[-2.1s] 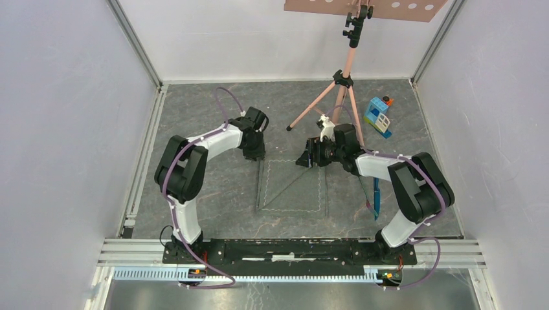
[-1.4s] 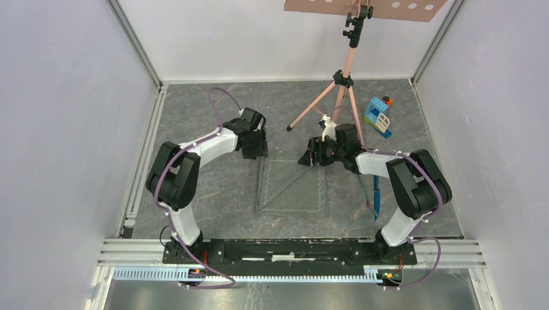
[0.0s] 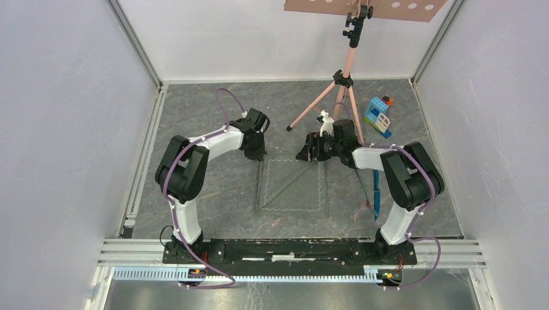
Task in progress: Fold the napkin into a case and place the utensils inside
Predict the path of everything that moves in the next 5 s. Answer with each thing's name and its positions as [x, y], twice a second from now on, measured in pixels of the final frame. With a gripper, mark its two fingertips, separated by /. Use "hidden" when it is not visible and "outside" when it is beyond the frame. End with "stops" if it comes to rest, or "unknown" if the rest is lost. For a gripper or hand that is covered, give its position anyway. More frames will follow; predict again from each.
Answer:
grey cloth napkin: [293, 187] [293, 187] [295, 185] [309, 173] stops
robot's left gripper: [262, 159]/[262, 159] [255, 149]/[261, 149] [253, 167]/[260, 166] [274, 170]/[277, 169] [279, 162]/[279, 162] stops
robot's right gripper: [297, 157]/[309, 154] [285, 179]/[296, 172] [304, 200]/[309, 195] [317, 173]/[329, 164] [288, 175]/[298, 171] [287, 193]/[295, 190] [282, 191]/[289, 187] [289, 205]/[296, 201] [289, 212]/[295, 207] [293, 186]/[301, 181] [293, 174]/[301, 172]

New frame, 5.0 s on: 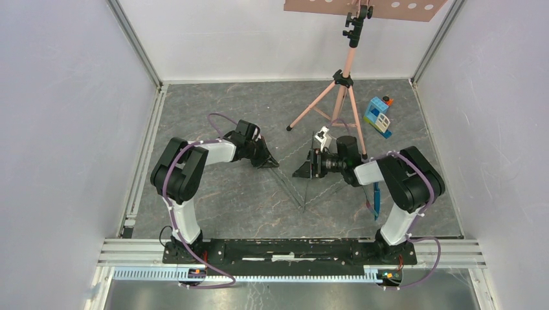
grey cloth napkin: [310, 173] [310, 173] [310, 173] [310, 173] [307, 173] [307, 173] [307, 173] [307, 173] [275, 178] [241, 183] [220, 187]
robot's left gripper: [277, 165]/[277, 165] [277, 165]/[277, 165] [277, 165]/[277, 165] [272, 165]/[278, 161] [250, 165]/[259, 161] [249, 173]/[257, 169] [248, 179]/[258, 174] [270, 187]/[278, 176] [279, 175]/[280, 169] [253, 170]/[253, 170] [189, 154]/[189, 154]
robot's right gripper: [294, 174]/[302, 172] [299, 160]/[308, 158] [302, 156]/[314, 154] [296, 175]/[310, 166] [292, 200]/[301, 190] [292, 206]/[301, 195] [295, 196]/[295, 196] [295, 193]/[295, 193] [295, 193]/[295, 193] [270, 197]/[270, 197] [200, 197]/[200, 197]

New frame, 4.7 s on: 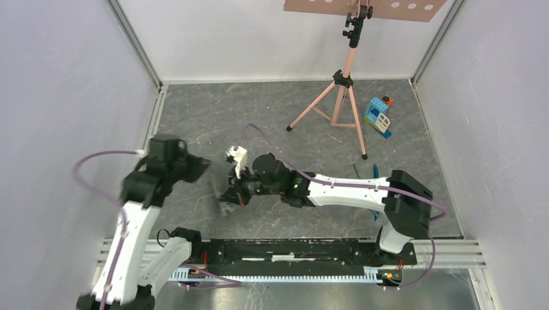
grey cloth napkin: [225, 185] [216, 189] [231, 190] [240, 189] [244, 189] [263, 189] [270, 188] stops
robot's left gripper: [209, 161]/[209, 161] [221, 163]/[221, 163] [261, 166]/[264, 165] [247, 153]/[263, 150] [234, 172]/[251, 169] [234, 175]/[250, 171] [240, 176]/[254, 170] [234, 180]/[248, 173] [233, 177]/[246, 170] stops
robot's right gripper: [220, 198]/[220, 198] [231, 194]/[231, 194] [272, 197]/[274, 197] [272, 201]/[282, 196] [275, 196]/[282, 193] [300, 196]/[300, 196] [298, 180]/[313, 171] [277, 159]/[289, 155] [284, 154]/[286, 153] [280, 155]/[292, 150] [298, 188]/[309, 181]

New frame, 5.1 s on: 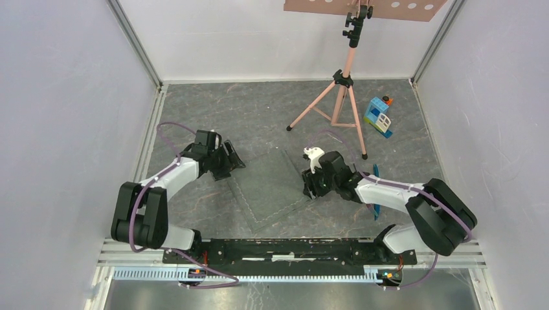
grey cloth napkin: [270, 188] [280, 189] [280, 189] [280, 189] [280, 189] [280, 189] [282, 188] [284, 185] [287, 185] stops
robot's left gripper: [231, 174]/[244, 166] [227, 171]/[240, 162] [203, 170]/[220, 160] [197, 171]/[215, 160] [197, 171]/[215, 160] [207, 178]/[225, 168] [237, 197]/[247, 183] [244, 191]/[249, 183] [249, 174]/[249, 174] [262, 169]/[262, 169] [264, 168]/[264, 168]
robot's right gripper: [305, 191]/[313, 186] [311, 187]/[327, 174] [270, 219]/[283, 203] [265, 228]/[275, 216] [271, 228]/[279, 219] [274, 221]/[274, 221] [278, 219]/[278, 219] [279, 216]/[279, 216] [281, 216]/[281, 216] [290, 210]/[290, 210] [291, 209]/[299, 201]

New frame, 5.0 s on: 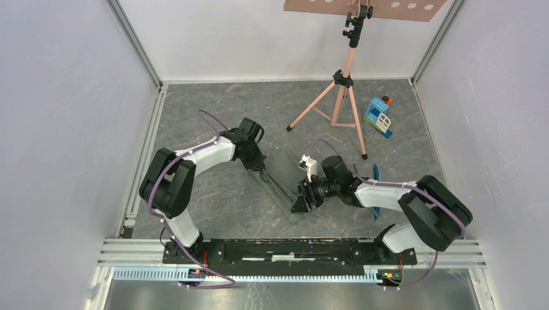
robot's left gripper: [264, 168]/[264, 168] [264, 167]/[264, 167] [262, 168]/[271, 161] [253, 158]/[254, 158] [259, 163]/[259, 163] [267, 162]/[267, 162] [256, 159]/[258, 157] [254, 162]/[256, 161] [261, 161]/[261, 161] [258, 157]/[259, 157] [263, 162]/[263, 162]
robot's right gripper: [291, 210]/[299, 203] [282, 198]/[294, 186] [292, 188]/[292, 188] [293, 189]/[293, 189] [293, 189]/[293, 189] [292, 190]/[293, 189] [279, 183]/[289, 176] [267, 168]/[274, 163] [271, 164]/[271, 164] stops

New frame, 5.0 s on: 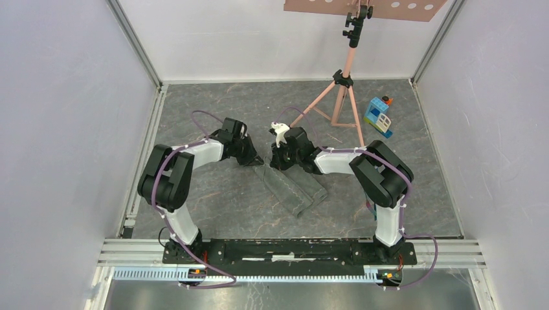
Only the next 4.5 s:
robot's left gripper: [263, 162]/[263, 162] [264, 163]/[264, 163] [263, 163]/[263, 163] [263, 163]/[263, 163] [263, 163]/[263, 163] [264, 163]/[264, 163] [254, 158]/[262, 154] [257, 175]/[263, 172] [246, 167]/[260, 162] [292, 206]/[306, 209]
robot's right gripper: [272, 164]/[272, 163] [261, 168]/[269, 162] [265, 189]/[270, 185] [278, 205]/[282, 201] [285, 216]/[289, 211] [285, 218]/[289, 212] [302, 181]/[314, 175] [312, 188]/[316, 187] [303, 193]/[319, 188] [334, 181]/[354, 182]

